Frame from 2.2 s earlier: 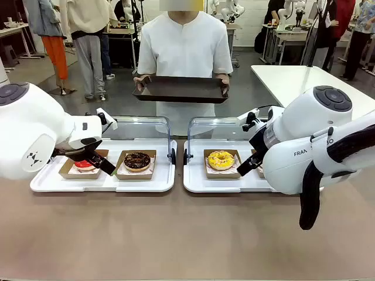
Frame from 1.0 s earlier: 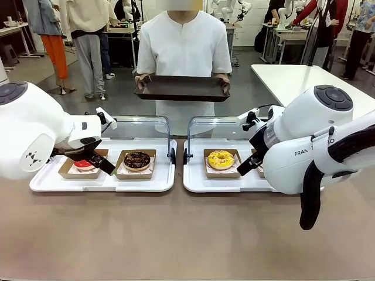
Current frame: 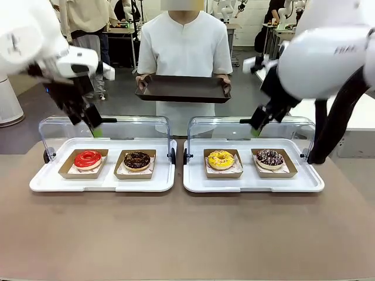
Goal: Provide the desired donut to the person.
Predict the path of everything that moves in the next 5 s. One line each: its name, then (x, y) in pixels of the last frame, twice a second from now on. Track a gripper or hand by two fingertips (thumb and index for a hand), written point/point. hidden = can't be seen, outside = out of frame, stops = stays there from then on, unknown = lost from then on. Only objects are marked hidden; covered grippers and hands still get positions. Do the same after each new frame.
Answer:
black serving tray: (183, 89) (183, 89) (183, 88) (184, 87) (184, 88) (183, 88) (184, 88) (185, 88) (186, 87) (185, 84) (181, 80)
hand on the left: (138, 79)/(142, 89) (138, 79)/(141, 89) (137, 78)/(141, 88) (138, 77)/(142, 87) (138, 77)/(142, 87) (138, 78)/(141, 88) (139, 77)/(142, 88) (124, 83)/(117, 83) (88, 74)/(83, 84) (86, 94)/(79, 112) (84, 94)/(77, 112)
hand on the right: (227, 81)/(226, 93) (227, 80)/(226, 92) (227, 79)/(226, 91) (228, 78)/(227, 91) (227, 79)/(227, 91) (227, 80)/(226, 92) (228, 80)/(227, 93) (229, 80)/(229, 93) (228, 79)/(229, 91) (227, 75)/(228, 87) (225, 71)/(225, 82)
robot's left gripper: (98, 137)/(79, 125) (91, 118)/(71, 105) (95, 110)/(78, 103) (69, 71)/(78, 79) (43, 57)/(62, 67) (33, 53)/(52, 59) (32, 51)/(50, 56) (26, 57)/(42, 62) (24, 62)/(37, 66) (20, 70)/(32, 72) (15, 77)/(27, 78)
robot's right gripper: (276, 121)/(254, 134) (286, 98)/(261, 112) (279, 96)/(259, 103) (307, 70)/(319, 67) (332, 69)/(357, 68) (345, 65)/(366, 65) (355, 63)/(371, 63) (358, 72)/(367, 71) (365, 81)/(371, 79) stops

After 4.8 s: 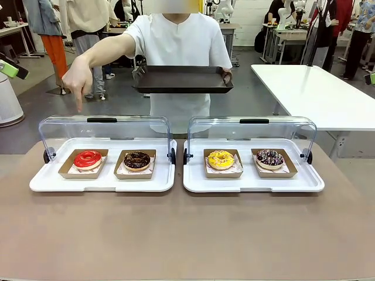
hand on the left: (86, 94)/(80, 112) (80, 94)/(74, 112) (79, 93)/(74, 112) (79, 92)/(75, 111) (80, 91)/(76, 110) (81, 91)/(77, 110) (82, 90)/(78, 110) stops
robot's left gripper: (16, 76)/(27, 77) (16, 77)/(27, 78) (16, 77)/(27, 78) (16, 77)/(27, 78) (7, 102)/(21, 96) (14, 164)/(37, 147) (44, 180)/(61, 163) (48, 180)/(63, 164) (48, 181)/(64, 165) (52, 184)/(66, 164) (51, 180)/(63, 161)

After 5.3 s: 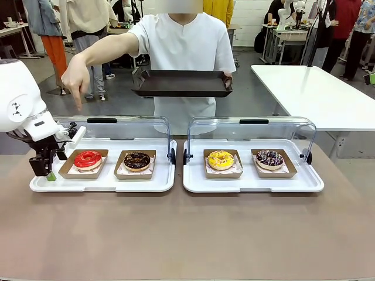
red glazed donut in a cardboard box: (84, 163) (84, 163) (84, 163) (84, 163) (84, 163) (84, 162) (77, 154) (67, 145) (57, 135) (57, 129) (56, 123)
hand on the left: (84, 92)/(80, 110) (83, 93)/(80, 111) (83, 94)/(79, 112) (82, 94)/(79, 112) (82, 94)/(79, 112) (91, 90)/(88, 99) (107, 85)/(103, 92) (125, 80)/(119, 88) (142, 76)/(136, 83) (139, 75)/(133, 83) (137, 75)/(130, 83)
robot's left gripper: (52, 180)/(64, 161) (57, 182)/(67, 164) (59, 182)/(69, 163) (65, 178)/(68, 173) (66, 177)/(66, 176) (66, 176)/(66, 176) (65, 172)/(65, 172) (43, 170)/(43, 170) (25, 147)/(26, 147) (23, 131)/(23, 130) (24, 131)/(24, 131)

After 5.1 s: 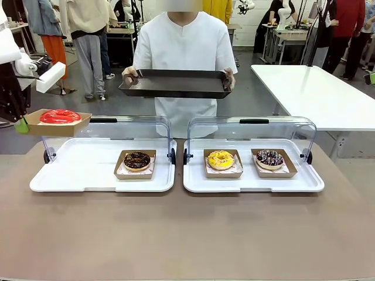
red glazed donut in a cardboard box: (56, 122) (57, 122) (56, 122) (59, 108) (98, 79) (130, 78) (133, 86) (134, 93) (133, 98) (133, 103) (133, 103)
black serving tray: (176, 84) (173, 104) (173, 107) (171, 108) stops
hand on the left: (136, 75)/(129, 83) (129, 92)/(120, 102) (128, 94)/(118, 103) (126, 94)/(117, 103) (124, 92)/(115, 102) stops
hand on the right: (226, 70)/(231, 87) (222, 88)/(231, 105) (221, 91)/(231, 108) (220, 91)/(230, 108) (220, 90)/(229, 107) (221, 90)/(229, 107) (220, 90)/(229, 107) stops
robot's left gripper: (24, 131)/(24, 131) (24, 131)/(24, 131) (24, 131)/(24, 131) (27, 113)/(27, 112) (73, 86)/(74, 86) (109, 85)/(109, 85) (114, 92)/(114, 92) (115, 101)/(115, 101) (115, 105)/(115, 104) (112, 110)/(119, 98) (112, 110)/(119, 98)

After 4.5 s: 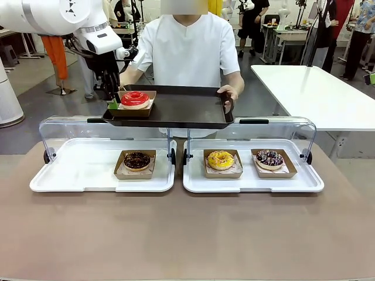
red glazed donut in a cardboard box: (133, 103) (133, 103) (132, 103) (132, 103) (132, 100) (133, 98) (135, 94) (144, 87) (152, 88) (156, 90) (156, 89)
black serving tray: (169, 107) (169, 107) (168, 107) (168, 107) (169, 104) (169, 101) (170, 98) (175, 91) (182, 92) (185, 93) (186, 92)
hand on the left: (124, 93)/(115, 103) (122, 92)/(114, 102) (121, 91)/(113, 100) (120, 90)/(111, 99) (120, 88)/(112, 97) (120, 86)/(112, 95) (122, 84)/(114, 93) (129, 80)/(123, 88) (138, 81)/(133, 90) (143, 82)/(137, 92) (143, 80)/(137, 91)
hand on the right: (219, 91)/(227, 107) (218, 91)/(227, 107) (217, 90)/(226, 107) (216, 90)/(226, 107) (216, 87)/(225, 104) (215, 84)/(225, 101) (216, 82)/(224, 97) (219, 80)/(224, 92) (222, 82)/(226, 93) stops
robot's left gripper: (112, 110)/(119, 98) (112, 110)/(119, 98) (110, 111)/(119, 95) (103, 109)/(115, 93) (68, 114)/(86, 96) (46, 125)/(67, 105) (48, 123)/(68, 104) (11, 101)/(23, 82) outside/(5, 84) outside/(0, 114) outside

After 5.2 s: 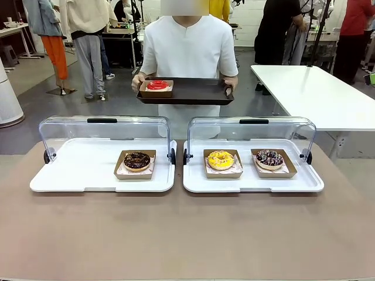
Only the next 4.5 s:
hand on the left: (142, 79)/(136, 91) (141, 83)/(135, 97) (140, 87)/(135, 102) (139, 93)/(135, 110) (137, 99)/(135, 117) (134, 98)/(133, 118) (135, 97)/(134, 117) (137, 97)/(135, 117) (138, 97)/(136, 116) (140, 96)/(138, 116)
robot's left gripper: outside outside outside outside outside outside outside outside/(15, 102) (45, 143)/(68, 120) (83, 168)/(101, 147)

